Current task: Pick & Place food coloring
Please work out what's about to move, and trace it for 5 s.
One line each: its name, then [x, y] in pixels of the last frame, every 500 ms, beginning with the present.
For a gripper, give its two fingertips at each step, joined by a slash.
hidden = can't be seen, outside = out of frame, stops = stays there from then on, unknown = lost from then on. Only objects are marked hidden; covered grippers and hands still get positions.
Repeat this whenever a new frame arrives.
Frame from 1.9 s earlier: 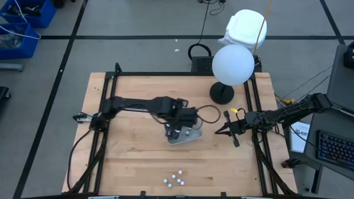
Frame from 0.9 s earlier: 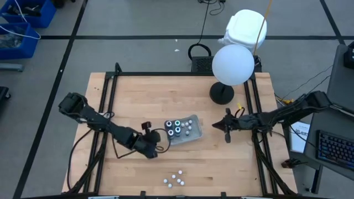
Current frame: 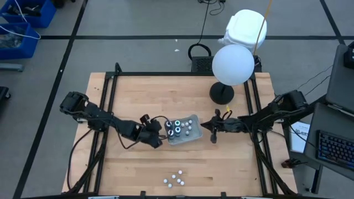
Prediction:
robot's left gripper: [161, 128]/[161, 128] [165, 128]/[165, 128] [165, 125]/[166, 125] [166, 125]/[166, 125] [163, 127]/[163, 127] [161, 132]/[161, 132] [164, 139]/[164, 139] [167, 135]/[167, 136] [168, 134]/[168, 134] [168, 134]/[168, 135] [167, 132]/[167, 132]
robot's right gripper: [200, 125]/[200, 125] [200, 127]/[200, 127] [198, 132]/[198, 132] [198, 133]/[198, 133] [199, 133]/[199, 133] [200, 135]/[200, 135] [205, 135]/[205, 135] [206, 128]/[206, 128] [205, 124]/[205, 124] [204, 124]/[204, 124] [199, 131]/[199, 131]

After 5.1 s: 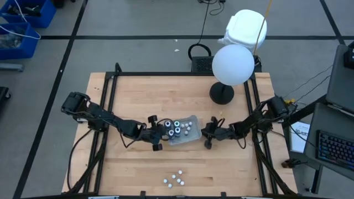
robot's left gripper: [167, 131]/[167, 131] [167, 130]/[167, 130] [166, 128]/[166, 128] [161, 135]/[161, 136] [159, 145]/[159, 145] [153, 138]/[153, 138] [151, 130]/[151, 130] stops
robot's right gripper: [198, 132]/[198, 132] [197, 133]/[197, 133] [196, 136]/[196, 136] [201, 137]/[201, 137] [202, 156]/[202, 156] [194, 160]/[194, 160] [182, 174]/[181, 172] [180, 176]/[177, 169] [182, 176]/[179, 171] stops

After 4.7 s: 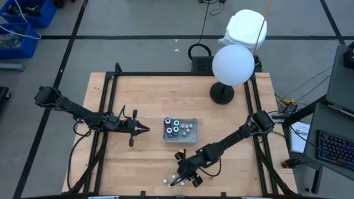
robot's right gripper: [181, 177]/[178, 172] [181, 177]/[179, 172] [180, 174]/[180, 173] [182, 162]/[181, 161] [191, 133]/[190, 131] [190, 122]/[190, 120] [193, 118]/[193, 116] [193, 124]/[193, 123] [193, 125]/[192, 123] [190, 125]/[190, 123] [188, 124]/[188, 122]

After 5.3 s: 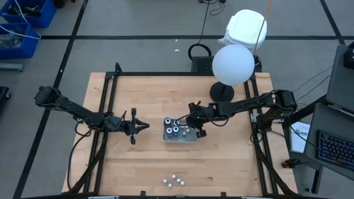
robot's left gripper: [150, 125]/[150, 127] [150, 125]/[150, 127] [150, 125]/[150, 127] [150, 125]/[150, 127] [150, 125]/[150, 127] [150, 125]/[150, 127] [150, 125]/[150, 127] [150, 125]/[150, 127] [150, 125]/[150, 127] [151, 123]/[151, 124] [153, 133]/[153, 133]
robot's right gripper: [188, 124]/[187, 122] [189, 129]/[188, 127] [189, 128]/[189, 126] [189, 127]/[189, 126] [192, 125]/[192, 123] [194, 125]/[194, 123] [194, 125]/[194, 123] [194, 126]/[194, 122] [193, 124]/[192, 121] [204, 126]/[204, 125] [216, 133]/[216, 133]

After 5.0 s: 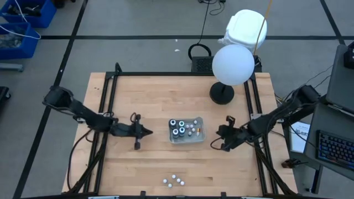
robot's left gripper: [153, 133]/[153, 133] [163, 135]/[163, 136] [164, 133]/[164, 133] [164, 134]/[164, 134] [164, 133]/[164, 134] [164, 140]/[164, 140] [168, 153]/[168, 153] [169, 160]/[168, 160] [167, 170]/[167, 170] [168, 181]/[167, 181] [168, 185]/[168, 185]
robot's right gripper: [216, 133]/[216, 133] [209, 132]/[209, 132] [203, 133]/[203, 133] [201, 134]/[201, 134] [200, 134]/[200, 134] [201, 140]/[201, 140] [202, 146]/[202, 146] [214, 139]/[214, 139] [216, 136]/[216, 136] stops

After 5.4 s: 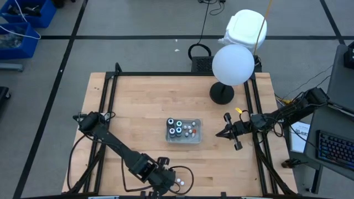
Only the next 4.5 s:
robot's left gripper: [168, 182]/[167, 185] [170, 180]/[168, 188] [169, 180]/[167, 188] [167, 179]/[165, 187] [167, 177]/[166, 185] [167, 180]/[166, 183] [164, 177]/[164, 180] [161, 162]/[160, 164] [157, 148]/[156, 150] [154, 139]/[153, 141]

